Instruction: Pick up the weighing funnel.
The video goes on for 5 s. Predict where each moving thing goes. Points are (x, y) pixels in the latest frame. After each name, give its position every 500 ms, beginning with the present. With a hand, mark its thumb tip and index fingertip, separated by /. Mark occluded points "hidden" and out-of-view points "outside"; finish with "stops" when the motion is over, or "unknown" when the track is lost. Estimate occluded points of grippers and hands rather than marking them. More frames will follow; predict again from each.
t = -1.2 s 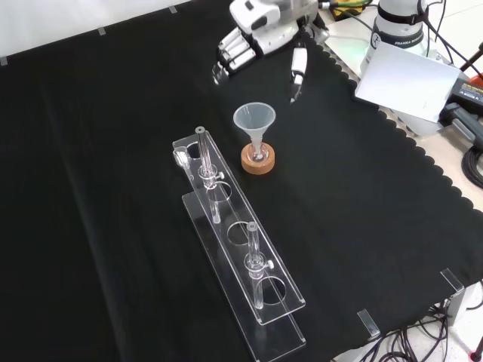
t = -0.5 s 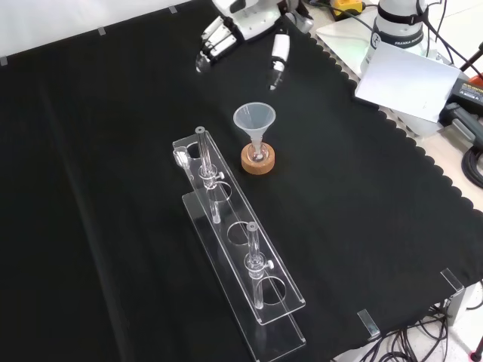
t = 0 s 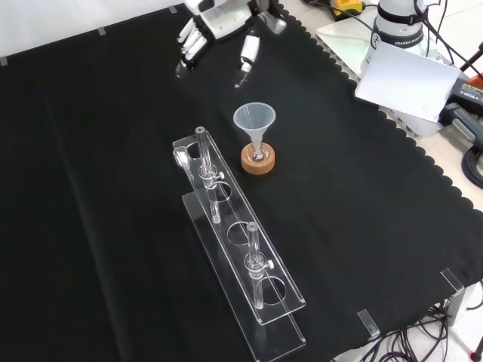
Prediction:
white five-fingered robot hand: (236, 87)/(179, 76) (212, 87)/(158, 77) (202, 103)/(149, 96) (203, 122)/(151, 119) (207, 132)/(155, 134) (209, 138)/(158, 142) (211, 144)/(160, 150) (210, 146)/(161, 155) (209, 148)/(162, 159) stops

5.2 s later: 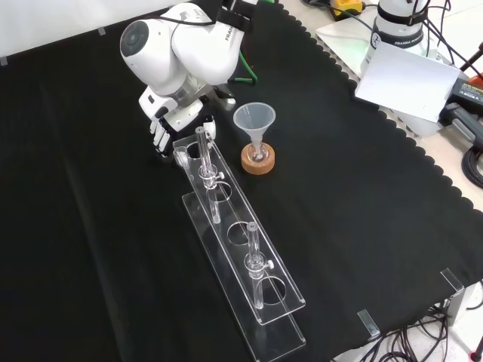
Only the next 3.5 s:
small clear glass weighing funnel: (183, 161) (183, 161) (183, 161) (183, 161) (185, 161) (187, 161) (185, 156) (180, 149)
white five-fingered robot hand: (208, 149)/(166, 160) (208, 149)/(167, 161) (207, 150)/(167, 161) (206, 151)/(168, 162) (205, 152)/(170, 163) (201, 153)/(173, 162) (197, 148)/(172, 156) (193, 141)/(168, 147)

